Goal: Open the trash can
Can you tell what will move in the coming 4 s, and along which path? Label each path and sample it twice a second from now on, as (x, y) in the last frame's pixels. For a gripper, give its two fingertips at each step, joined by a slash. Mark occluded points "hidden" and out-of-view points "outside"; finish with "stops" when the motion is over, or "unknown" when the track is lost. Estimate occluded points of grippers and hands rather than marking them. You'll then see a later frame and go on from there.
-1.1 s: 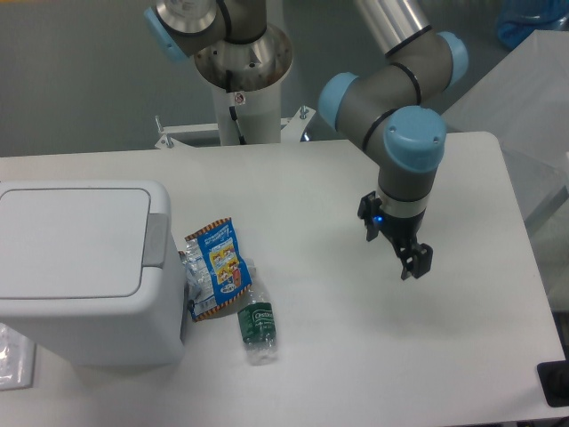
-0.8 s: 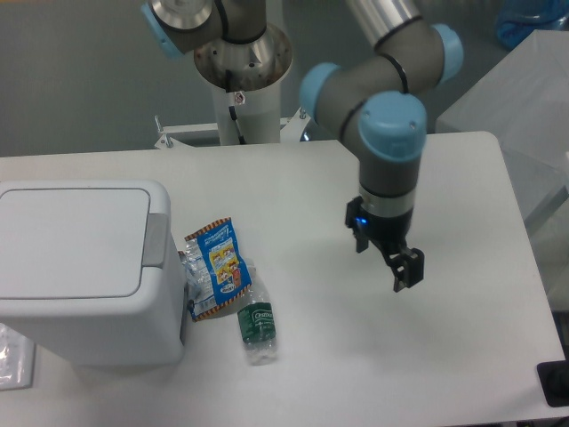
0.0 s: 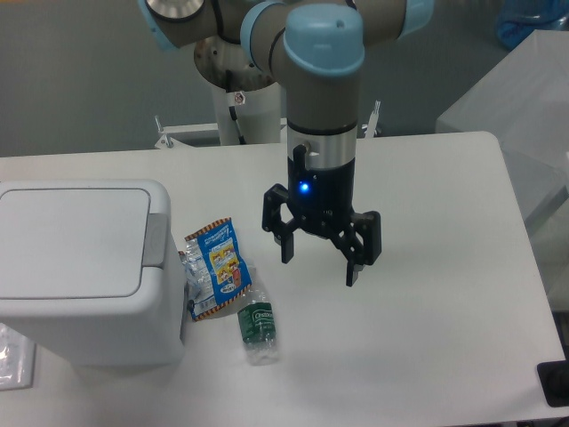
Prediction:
white trash can lid: (69, 243) (69, 243) (69, 243) (69, 243) (69, 243) (69, 243) (69, 243) (69, 243) (51, 226)
gripper: (348, 282)/(289, 260) (357, 278)/(288, 265) (352, 268)/(275, 269) (275, 278)/(204, 277) (251, 261)/(181, 257) (238, 247)/(168, 241) (237, 250)/(167, 244) (233, 255)/(165, 248) (230, 255)/(163, 249)

